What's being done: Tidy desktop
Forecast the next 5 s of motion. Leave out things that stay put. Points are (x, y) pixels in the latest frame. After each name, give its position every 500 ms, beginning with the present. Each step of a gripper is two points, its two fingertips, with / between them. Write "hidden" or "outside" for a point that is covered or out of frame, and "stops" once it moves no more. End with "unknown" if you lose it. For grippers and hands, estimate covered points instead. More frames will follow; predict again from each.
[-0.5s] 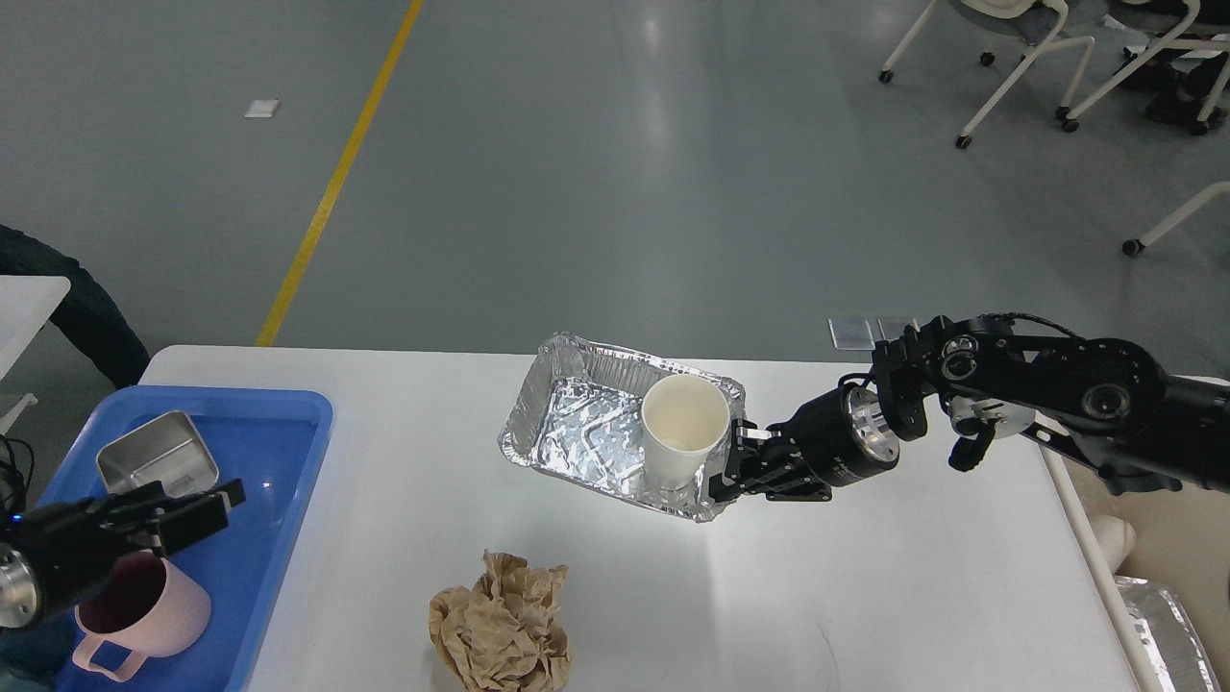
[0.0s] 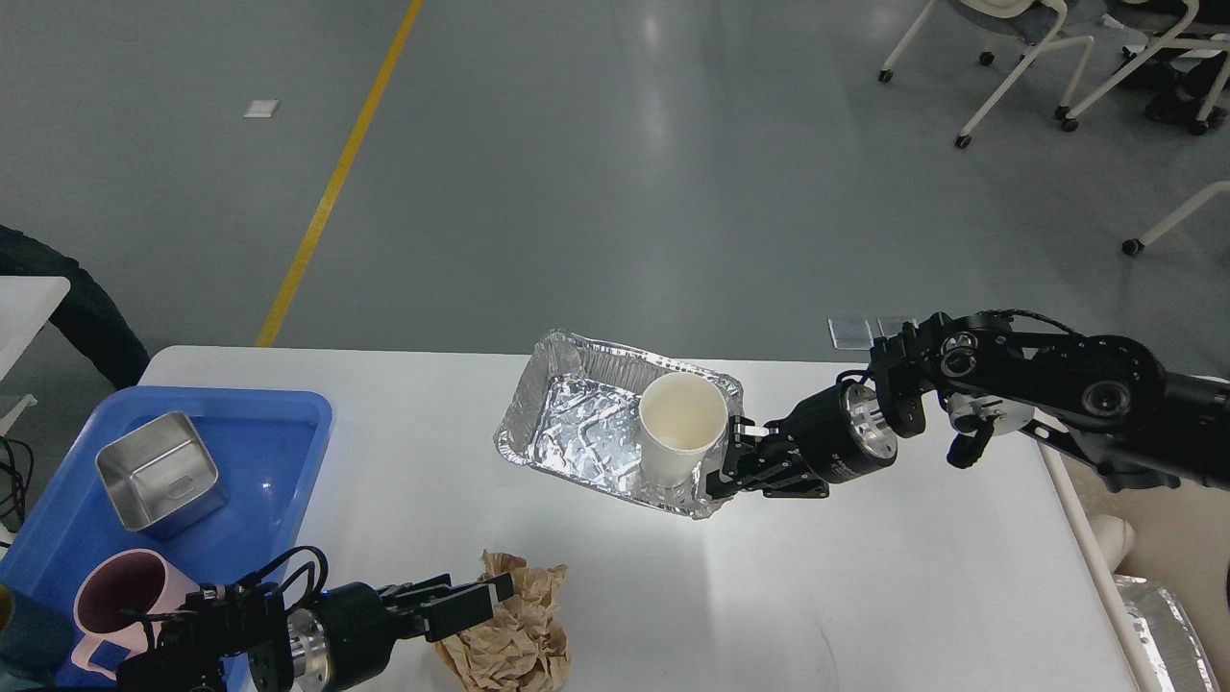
aluminium foil tray: (617, 427) (619, 423) (621, 419) (615, 416) (616, 417) (614, 425) (614, 422) (617, 419) (619, 417) (627, 403) (739, 323)
white paper cup: (680, 425) (681, 422) (682, 419) (678, 415) (680, 417) (676, 423) (676, 421) (678, 419) (672, 419) (676, 403) (785, 336)
crumpled brown paper: (504, 627) (504, 635) (505, 643) (480, 622) (496, 571) (527, 377) (504, 266) (519, 309) (552, 373) (577, 358) (709, 265)
robot's left gripper: (511, 571)/(453, 572) (497, 609)/(440, 603) (511, 620)/(478, 607) (460, 585)/(459, 585) (512, 495)/(511, 495) (547, 310)/(545, 310) (537, 160)/(534, 160) (515, 243)/(510, 244) (580, 304)/(530, 317) (541, 176)/(509, 221) (231, 128)/(296, 204)
robot's right gripper: (702, 486)/(702, 486) (704, 484)/(704, 484) (703, 479)/(703, 479) (700, 477)/(700, 477) (701, 478)/(701, 478) (702, 481)/(702, 481) (699, 482)/(699, 482) (699, 478)/(699, 478) (704, 478)/(704, 478) (704, 466)/(704, 466) (812, 387)/(812, 387)

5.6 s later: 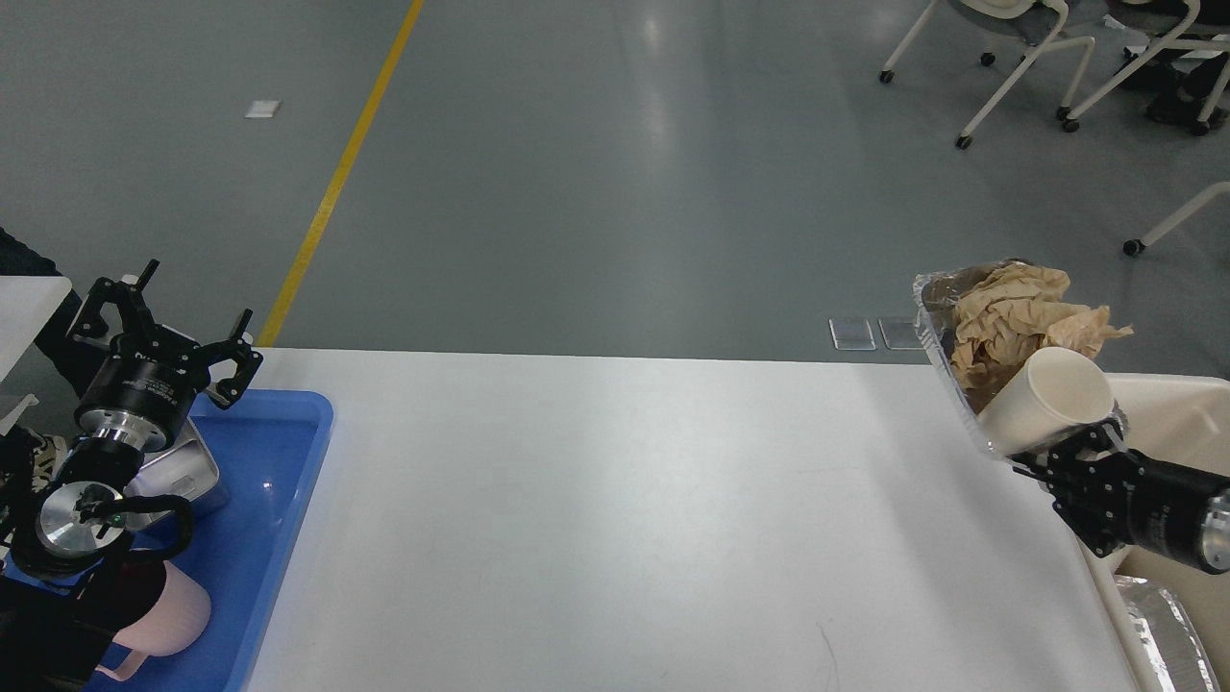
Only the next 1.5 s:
aluminium foil tray: (1003, 361) (1120, 488) (1157, 587) (1157, 615)
white paper cup: (1045, 400) (1110, 485) hidden hidden
crumpled brown paper: (1022, 327) (1126, 444) (1158, 557) (1157, 594)
robot's right gripper: (1007, 452)/(1007, 452) (1214, 468)/(1202, 550) outside (1061, 194)/(981, 260)

